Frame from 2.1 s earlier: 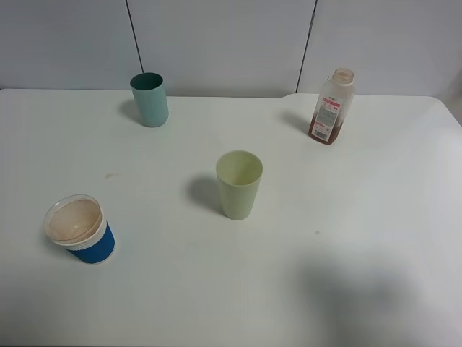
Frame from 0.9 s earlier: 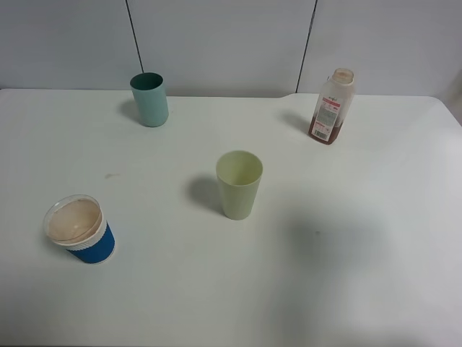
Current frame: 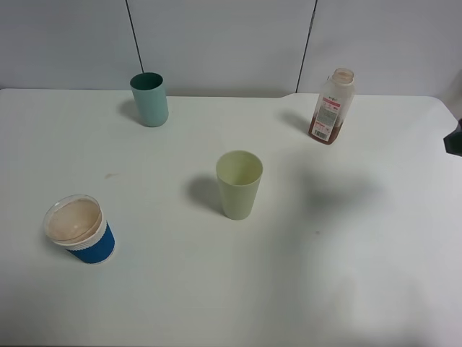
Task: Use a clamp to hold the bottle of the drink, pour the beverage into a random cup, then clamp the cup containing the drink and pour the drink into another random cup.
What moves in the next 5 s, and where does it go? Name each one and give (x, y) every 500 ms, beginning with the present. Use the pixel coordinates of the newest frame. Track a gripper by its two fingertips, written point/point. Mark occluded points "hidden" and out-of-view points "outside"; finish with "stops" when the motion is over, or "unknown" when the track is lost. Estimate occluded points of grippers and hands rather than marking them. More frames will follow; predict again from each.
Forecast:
black robot gripper: (445, 146)/(461, 121) (411, 150)/(419, 133) (421, 153)/(427, 142) (443, 138)/(454, 128) (414, 133)/(446, 121) (386, 131)/(424, 118) (362, 129)/(399, 114) (339, 131)/(371, 112) (325, 129)/(354, 108) (317, 129)/(342, 107) (320, 121)/(339, 106)

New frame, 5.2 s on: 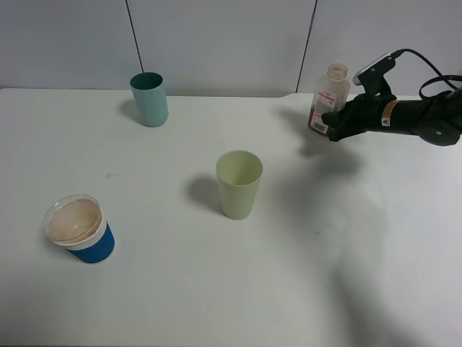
clear drink bottle: (329, 100) (315, 92) (302, 83) (288, 74) (281, 61) (275, 51) (274, 51) (267, 59) (263, 73) (280, 90) (279, 97)
black robot gripper: (322, 118)/(337, 105) (308, 110)/(324, 97) (295, 102)/(310, 89) (281, 94)/(296, 81) (274, 83)/(289, 70) (269, 76)/(284, 62) (270, 77)/(284, 61) (267, 87)/(280, 66) (267, 99)/(280, 76) (284, 116)/(298, 88) (285, 121)/(299, 92)

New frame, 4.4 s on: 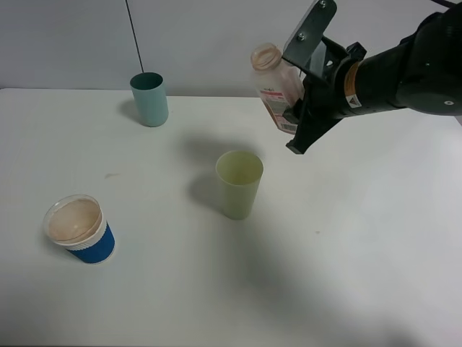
clear drink bottle: (280, 90) (279, 96) (280, 105) (281, 114) (282, 121) (283, 127) (282, 133) (279, 134) (272, 119) (274, 122) (276, 132)
black robot gripper: (284, 115)/(298, 87) (285, 120)/(299, 91) (290, 128)/(302, 98) (294, 135)/(305, 104) (297, 141)/(305, 108) (301, 147)/(305, 111) (300, 150)/(300, 114) (297, 150)/(294, 115) (290, 135)/(288, 101) (291, 137)/(287, 103) (294, 146)/(284, 112)

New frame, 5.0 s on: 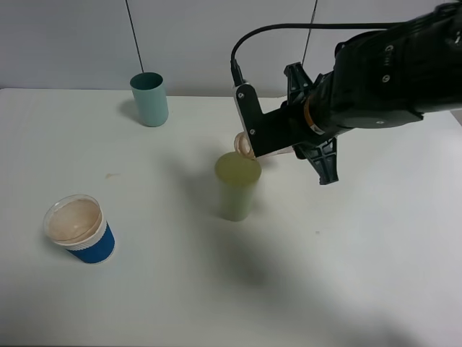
clear drink bottle: (276, 133) (268, 127) (272, 126) (272, 119) (264, 114) (262, 118) stops
black robot gripper: (295, 147)/(284, 113) (285, 142)/(274, 108) (291, 140)/(276, 106) (292, 133)/(275, 100) (284, 128)/(267, 96) (282, 132)/(264, 100) (284, 130)/(264, 99) (284, 129)/(261, 99) stops

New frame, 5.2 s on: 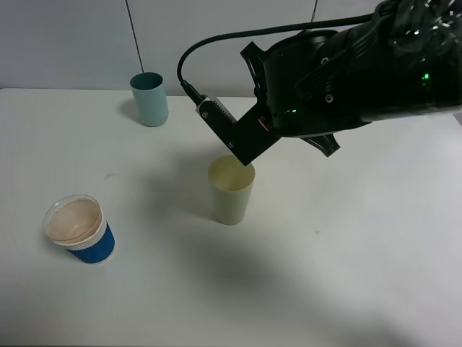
clear drink bottle: (263, 119) (262, 118) (262, 117) (262, 117) (261, 120) (259, 120) (256, 118) (253, 116) (253, 114) stops
black robot gripper: (287, 127)/(260, 100) (287, 126)/(259, 100) (287, 124)/(258, 99) (286, 124)/(257, 99) (286, 126)/(256, 103) (284, 126)/(253, 104) (280, 123)/(250, 102) (278, 121)/(247, 100) (278, 118)/(246, 98) (278, 117)/(245, 97) (277, 114)/(243, 95)

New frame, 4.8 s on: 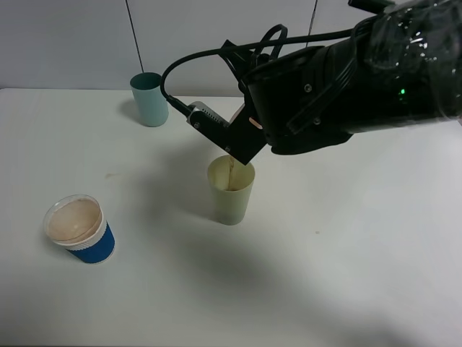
clear drink bottle: (253, 111) (249, 109) (248, 106) (248, 101) (249, 97) (247, 95) (245, 94) (240, 93) stops
black robot gripper: (278, 115)/(245, 95) (275, 112)/(241, 94) (274, 108)/(239, 91) (274, 103)/(239, 86) (275, 98)/(239, 82) (273, 95)/(236, 80) (270, 93)/(233, 79) (266, 92)/(228, 78) (265, 90)/(227, 77) stops

